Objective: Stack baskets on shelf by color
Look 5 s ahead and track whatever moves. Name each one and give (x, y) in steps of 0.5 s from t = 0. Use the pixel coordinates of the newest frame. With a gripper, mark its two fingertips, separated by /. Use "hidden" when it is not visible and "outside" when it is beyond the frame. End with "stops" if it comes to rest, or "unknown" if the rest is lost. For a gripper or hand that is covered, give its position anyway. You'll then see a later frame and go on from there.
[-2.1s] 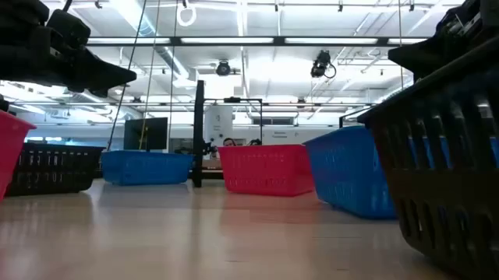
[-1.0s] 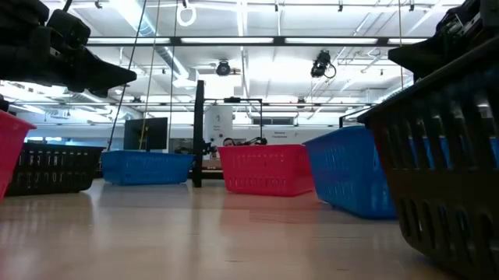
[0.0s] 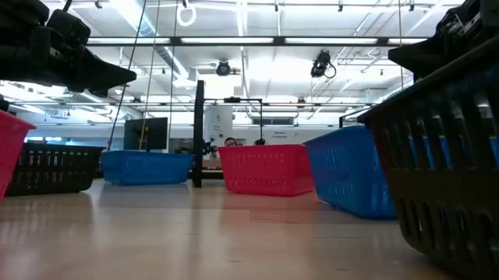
robot's left gripper: (136, 78)/(135, 77) (138, 43)/(137, 40) outside outside outside outside outside outside outside outside outside
robot's right gripper: (388, 55)/(387, 56) (388, 55)/(387, 56) (388, 55)/(387, 56) outside (375, 4)/(375, 5) (335, 14)/(336, 15) (306, 14)/(307, 16) (306, 80)/(307, 82) (396, 103)/(400, 107) (482, 98)/(458, 109) (465, 129)/(432, 131)

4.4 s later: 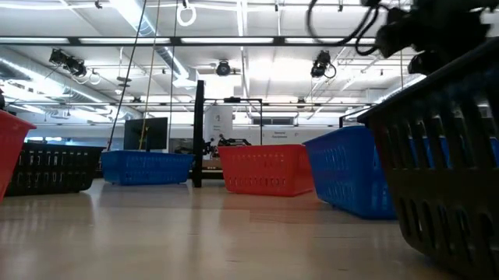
robot's right gripper: (463, 94)/(450, 105) (476, 128)/(443, 130) (458, 156)/(428, 156) (450, 196)/(430, 192) (422, 144)/(421, 144) (353, 128)/(352, 128) (350, 160)/(350, 160) (350, 158)/(346, 157) (367, 154)/(362, 153) (325, 72)/(325, 77) (318, 37)/(322, 47)

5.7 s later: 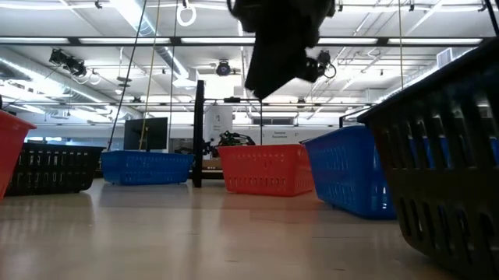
red plastic basket: (267, 170) (267, 170) (269, 164) (276, 134) (271, 102) (281, 132) (279, 139) (278, 142) stops
robot's left gripper: outside (112, 14)/(105, 0) (120, 12)/outside (122, 11)/outside (127, 9)/outside (124, 9)/outside (128, 13)/outside (117, 30)/(121, 18) (114, 57)/(116, 53) (101, 104)/(80, 104) (117, 133)/(96, 133)
robot's right gripper: (249, 94)/(256, 103) (242, 141)/(253, 148) (267, 181)/(273, 182) (285, 112)/(285, 113) (283, 110)/(283, 110) (300, 137)/(300, 137) (291, 139)/(290, 139) (292, 140)/(290, 140) (294, 108)/(291, 111) (304, 42)/(305, 50) (315, 9)/(317, 21)

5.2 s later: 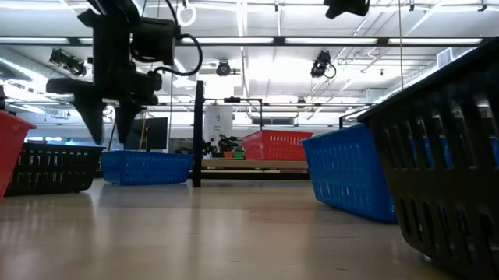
red plastic basket: (278, 145) (278, 145) (278, 145) (281, 145) (283, 145) (283, 145) (283, 145) (284, 145) (285, 145) (291, 145) (293, 145)
blue plastic basket: (147, 167) (148, 167) (158, 130) (173, 115) (138, 117) (152, 90) (222, 44) (237, 94) (236, 116) (234, 127) (233, 138)
robot's left gripper: (124, 144)/(101, 145) (116, 164)/(105, 165) (132, 115)/(131, 115) (171, 102)/(170, 102) (138, 106)/(138, 106) (134, 64)/(134, 63) (228, 4)/(228, 3) (245, 91)/(246, 91) (241, 100)/(242, 100) (240, 121)/(240, 121) (242, 121)/(244, 120)
robot's right gripper: (326, 7)/(328, 20) (341, 2)/(342, 16) (343, 7)/(343, 19) (339, 11)/(339, 22) (339, 11)/(339, 22) (338, 15)/(338, 25) outside/(345, 9) outside stops

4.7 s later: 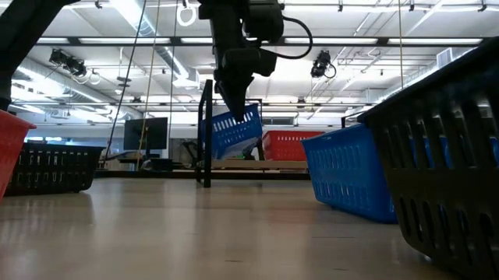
blue plastic basket: (232, 132) (233, 141) stops
robot's left gripper: (240, 121)/(240, 121) (241, 122)/(244, 120) (275, 49)/(282, 42) outside outside outside outside outside outside outside outside
robot's right gripper: outside outside outside/(391, 1) (402, 22)/(403, 36) (473, 52)/(466, 70) outside outside outside outside outside (448, 62)/(448, 62)

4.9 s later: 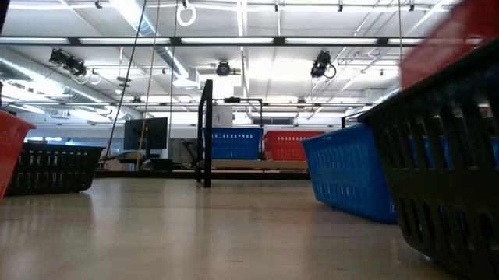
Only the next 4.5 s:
red plastic basket: (456, 51) (329, 68) (294, 97) (295, 111) (295, 122) (294, 136) (293, 142) stops
robot's left gripper: outside outside outside outside outside outside outside outside (113, 10)/outside outside
robot's right gripper: outside (321, 77)/(321, 77) (286, 108)/(286, 108) (287, 119)/(287, 119) (288, 120)/(288, 120) (290, 119)/(289, 121) (304, 123)/(304, 127) (303, 76)/(308, 84) (347, 48)/(353, 62) (383, 23)/(398, 43)

